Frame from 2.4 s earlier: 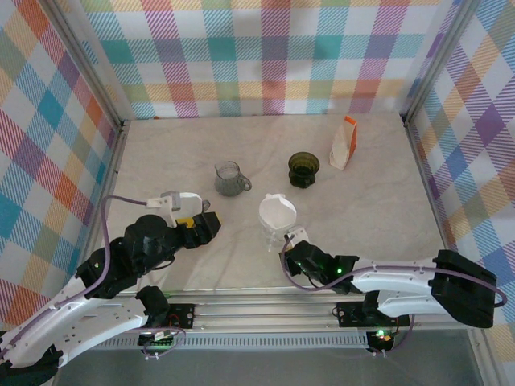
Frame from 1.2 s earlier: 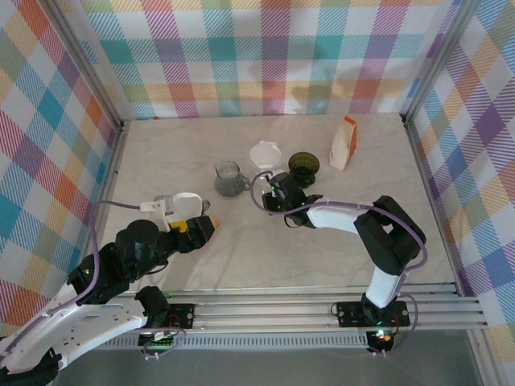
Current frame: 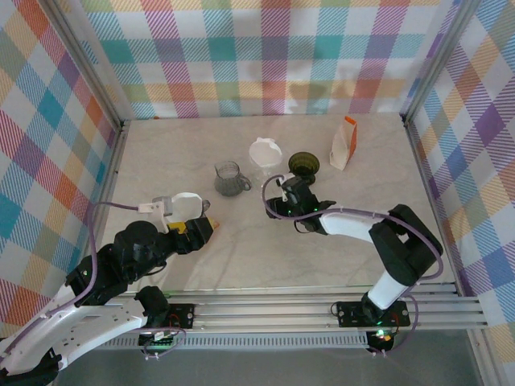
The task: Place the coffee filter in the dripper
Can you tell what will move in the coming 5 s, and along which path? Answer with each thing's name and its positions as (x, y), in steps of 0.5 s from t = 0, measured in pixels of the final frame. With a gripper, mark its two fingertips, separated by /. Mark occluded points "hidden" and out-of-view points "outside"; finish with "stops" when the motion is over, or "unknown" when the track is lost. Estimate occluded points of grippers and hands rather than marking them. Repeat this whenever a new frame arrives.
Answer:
grey glass pitcher: (231, 180) (231, 180) (231, 180) (231, 180) (231, 180) (231, 182) (230, 185) (230, 188) stops
robot's left gripper: (187, 223)/(211, 220) (188, 203)/(216, 201) (190, 156)/(209, 150) (207, 153)/(217, 152) (207, 163)/(221, 163) (208, 148)/(226, 148) (216, 159)/(229, 160) (223, 172)/(232, 172) (216, 163)/(235, 162) (189, 140)/(218, 133) (177, 194)/(199, 189)
robot's right gripper: (269, 204)/(285, 200) (269, 216)/(284, 212) (261, 228)/(274, 223) (267, 229)/(280, 224) (272, 230)/(285, 225) (274, 231)/(287, 226) (277, 231)/(291, 226) (277, 232)/(291, 227) (252, 229)/(267, 221) (238, 216)/(254, 207) (240, 209)/(256, 200)

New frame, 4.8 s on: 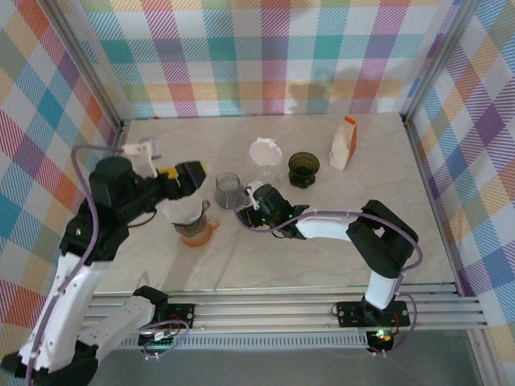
grey glass pitcher: (230, 191) (230, 191) (231, 199) (242, 217) (268, 240) (278, 246) stops
dark green dripper: (303, 169) (303, 169) (303, 169) (303, 169) (303, 169) (303, 169) (303, 168) (303, 167) (303, 169) (307, 171) (304, 185)
robot's left gripper: (179, 169)/(204, 164) (173, 203)/(194, 199) (176, 211)/(197, 205) (175, 214)/(194, 208) (177, 218)/(197, 211) (178, 219)/(197, 211) (178, 218)/(197, 210) (180, 215)/(198, 208) stops
robot's right gripper: (240, 212)/(257, 204) (237, 203)/(252, 195) (238, 203)/(243, 200) (248, 234)/(251, 231) (280, 261)/(285, 258) (282, 265)/(298, 255) (292, 213)/(313, 211) (300, 191)/(316, 191) (298, 183)/(310, 182) (306, 183)/(310, 183) (317, 193)/(321, 193)

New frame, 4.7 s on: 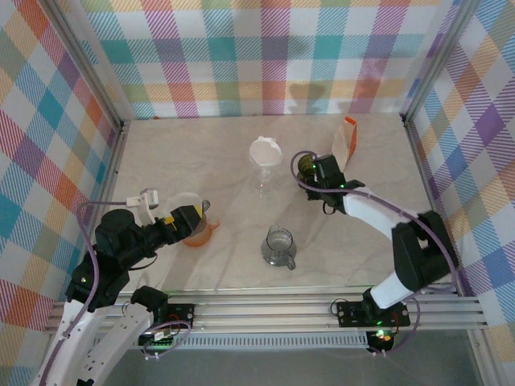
dark green dripper: (311, 171) (299, 194) (284, 223) (278, 232) (278, 231) (276, 226) (277, 228) (278, 228) (278, 228) (279, 228) (282, 230)
robot's left gripper: (182, 217)/(201, 209) (182, 215)/(200, 207) (181, 215)/(199, 207) (181, 216)/(199, 207) (181, 215)/(199, 207) (182, 215)/(199, 207) (185, 216)/(201, 209) (219, 208)/(234, 209) (237, 205)/(248, 208) (240, 209)/(249, 213) (252, 218)/(261, 221)
robot's right gripper: (313, 185)/(316, 185) (307, 209)/(311, 208) (290, 248)/(293, 246) (291, 247)/(294, 244) (285, 253)/(301, 241) (294, 224)/(314, 216) (289, 211)/(309, 203) (307, 217)/(327, 213) (316, 223)/(336, 220) stops

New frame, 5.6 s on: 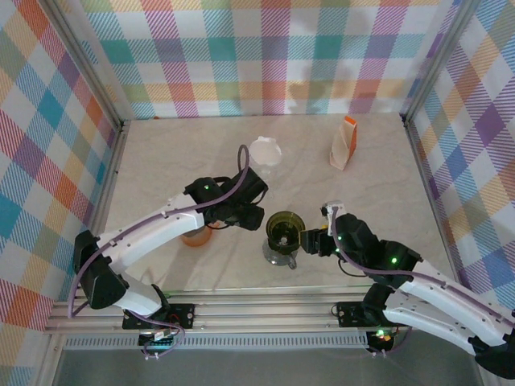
robot's left gripper: (241, 213)/(256, 218) (239, 216)/(254, 221) (239, 215)/(253, 220) (238, 214)/(252, 219) (238, 214)/(252, 219) (227, 207)/(253, 213) (215, 204)/(244, 210) stops
robot's right gripper: (302, 233)/(320, 228) (290, 234)/(305, 229) (284, 235)/(300, 229) (283, 231)/(296, 227) (285, 228)/(295, 225) (292, 218)/(311, 214) (303, 227)/(319, 221) (296, 239)/(303, 235) (291, 240)/(305, 231) (314, 192)/(334, 190) (325, 147)/(339, 149)

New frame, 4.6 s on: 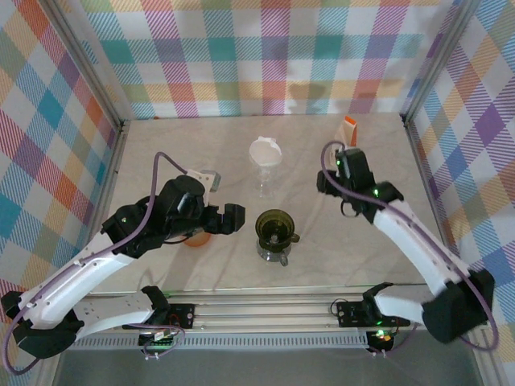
white paper coffee filter: hidden hidden hidden hidden (327, 146) (322, 153) (305, 194) (291, 227) (286, 231) (284, 228) (282, 224)
robot's left gripper: (211, 206)/(241, 211) (215, 208)/(244, 213) (216, 208)/(245, 214) (218, 208)/(246, 214) (218, 209)/(247, 214) (217, 211)/(245, 217) (213, 217)/(240, 222) (214, 218)/(241, 224) (219, 219)/(245, 224) (224, 220)/(251, 225) (225, 221)/(252, 226)
robot's right gripper: (323, 178)/(341, 179) (325, 140)/(338, 142) (338, 135)/(349, 136) (340, 139)/(348, 139) (340, 144)/(341, 144) (335, 142)/(335, 142) (305, 200)/(306, 200) (296, 220)/(297, 220) (290, 208)/(290, 208) (285, 208)/(287, 208) (278, 204)/(296, 199)

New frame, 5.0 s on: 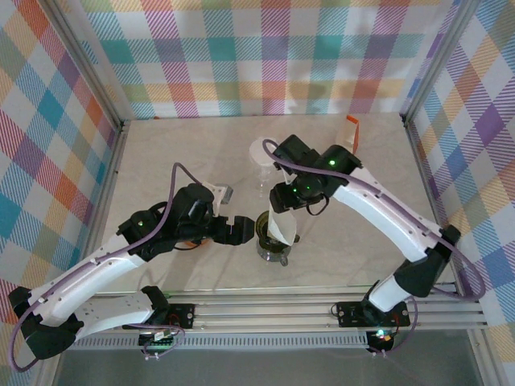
white paper coffee filter: (282, 224) (281, 224) (278, 225) (273, 227) (268, 227) (265, 227) (268, 225) (272, 224) stops
robot's left gripper: (225, 221)/(252, 226) (229, 221)/(254, 225) (231, 222)/(255, 225) (231, 221)/(254, 224) (227, 219)/(251, 222) (227, 219)/(251, 222) (228, 219)/(252, 221) (233, 220)/(258, 222) (240, 222)/(259, 223) stops
robot's right gripper: (278, 204)/(296, 199) (284, 214)/(297, 208) (274, 220)/(277, 218) (267, 224)/(275, 219) (274, 220)/(291, 212) (267, 221)/(285, 212) (273, 223)/(277, 221) (279, 218)/(279, 218) (281, 218)/(281, 218) (279, 216)/(296, 210) (273, 225)/(291, 218)

